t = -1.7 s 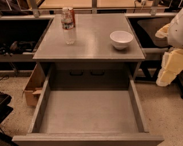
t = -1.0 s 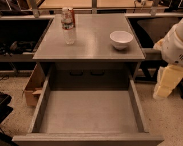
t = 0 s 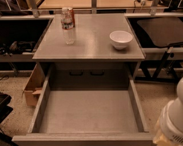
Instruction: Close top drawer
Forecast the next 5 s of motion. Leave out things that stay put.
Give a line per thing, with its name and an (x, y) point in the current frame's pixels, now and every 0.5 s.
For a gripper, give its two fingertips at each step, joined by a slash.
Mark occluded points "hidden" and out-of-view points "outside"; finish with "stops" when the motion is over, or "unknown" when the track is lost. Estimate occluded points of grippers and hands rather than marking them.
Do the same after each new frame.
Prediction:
gray wooden drawer: (89, 108) (89, 108) (89, 108) (89, 107) (89, 105) (89, 101) (89, 96) (89, 93) (89, 91) (89, 88) (89, 85)
robot gripper with yellow fingers: (155, 128)/(154, 142) outside outside outside outside (131, 138)/(130, 144) (129, 133)/(128, 137) (126, 125)/(126, 128) (123, 119)/(122, 122) (122, 112)/(121, 114) (120, 104)/(120, 107)

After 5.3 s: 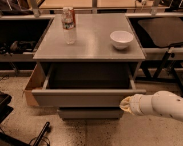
gray wooden drawer: (89, 83) (89, 81) (89, 79) (89, 77) (89, 75) (89, 74) (89, 74) (89, 74) (89, 73) stops
robot gripper with yellow fingers: (121, 104)/(120, 107) (120, 97)/(119, 100) (119, 91)/(118, 94) (118, 86)/(118, 89) (118, 84)/(117, 86) (118, 82)/(117, 85) (118, 82)/(117, 85) (117, 81)/(117, 88) (119, 73)/(119, 95) (122, 70)/(122, 98) (127, 78)/(126, 95)

